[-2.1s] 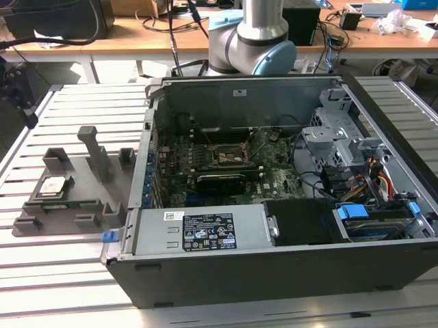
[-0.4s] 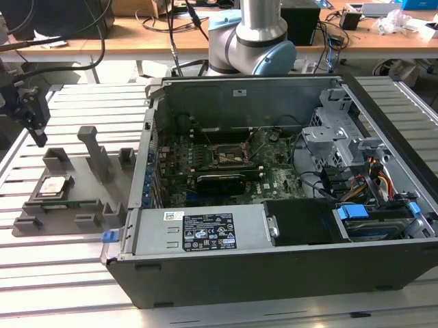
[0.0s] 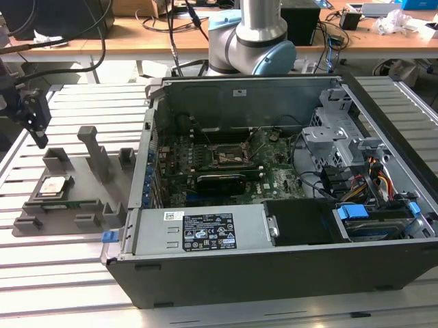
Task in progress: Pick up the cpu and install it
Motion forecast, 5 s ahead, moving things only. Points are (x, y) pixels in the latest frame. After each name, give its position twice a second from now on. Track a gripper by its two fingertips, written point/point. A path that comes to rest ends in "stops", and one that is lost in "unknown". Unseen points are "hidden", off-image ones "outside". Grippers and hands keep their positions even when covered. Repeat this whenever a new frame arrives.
gripper: (43, 153)/(9, 156) (45, 155)/(11, 158) (46, 157)/(12, 160) (48, 160)/(15, 163) (51, 165)/(19, 168) (54, 169)/(22, 173) (55, 173)/(23, 177) (57, 176)/(27, 180) (59, 178)/(29, 182) (60, 180)/(31, 184) (62, 183)/(33, 186)

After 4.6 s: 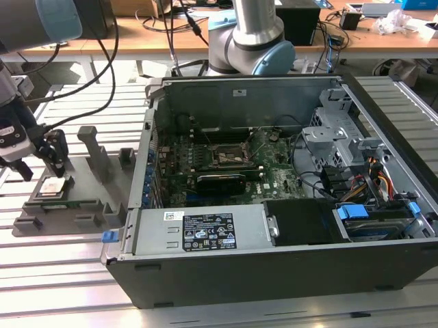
gripper: (61, 181)/(31, 185) (62, 184)/(33, 187) (65, 188)/(36, 191) (67, 191)/(39, 194) stops

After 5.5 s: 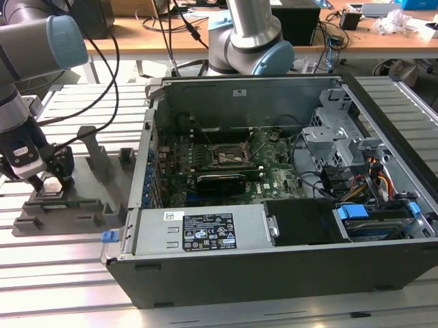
square silver CPU: (53, 185) (53, 184) (53, 184) (53, 184) (50, 181) (47, 178) (45, 175) (41, 172) (38, 168) (35, 164) (33, 161)
gripper: (68, 191)/(40, 195) (66, 192)/(43, 195) (66, 192)/(43, 195) (66, 192)/(43, 195) (65, 191)/(43, 194) (63, 188)/(40, 191) (59, 182)/(36, 185) (56, 177)/(32, 180) (54, 174)/(30, 177) (51, 170)/(26, 173) (49, 167)/(24, 170)

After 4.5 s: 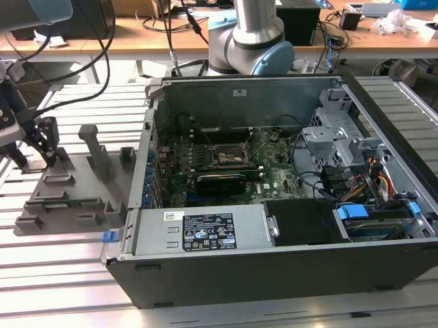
square silver CPU: (35, 164) (33, 161) (31, 159) (29, 155) (26, 151) (23, 146) (20, 141) (17, 135) (12, 125) (6, 115) (1, 106)
gripper: (51, 170)/(26, 173) (49, 167)/(24, 170) (47, 164)/(22, 167) (46, 162)/(21, 165) (44, 159)/(18, 161) (41, 155)/(15, 158) (38, 151)/(12, 154) (34, 144)/(7, 147) (29, 137)/(1, 140) (24, 128)/outside (18, 119)/outside

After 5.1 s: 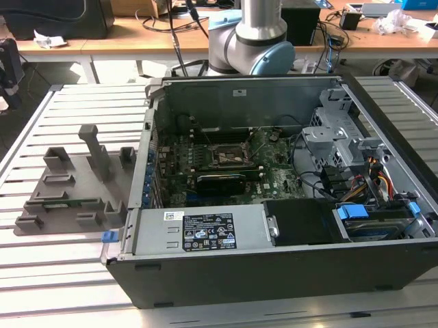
square silver CPU: (0, 104) (1, 101) (3, 98) (4, 95) (6, 93) (21, 91) (46, 91) (65, 91) (81, 90) (99, 89) (118, 88)
gripper: (16, 117)/outside (9, 106)/outside (7, 103)/outside (12, 103)/outside (21, 103)/outside (46, 102)/(15, 104) (66, 101)/(35, 103) (85, 100)/(55, 102) (102, 99)/(72, 102) (119, 98)/(89, 101) (137, 98)/(107, 100)

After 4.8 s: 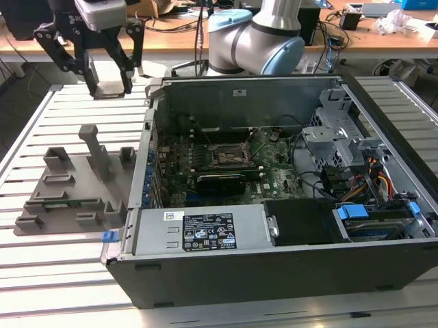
square silver CPU: (110, 89) (131, 88) (149, 87) (164, 87) (178, 86) (193, 86) (208, 85) (223, 85) (240, 84) (257, 83) (274, 83)
gripper: (128, 98)/(99, 100) (152, 97)/(123, 99) (166, 96)/(137, 98) (182, 95)/(154, 98) (197, 95)/(169, 97) (209, 94)/(181, 96) (225, 94)/(197, 96) (237, 93)/(209, 95) (252, 92)/(224, 94) (272, 91)/(245, 94) (287, 91)/(260, 93)

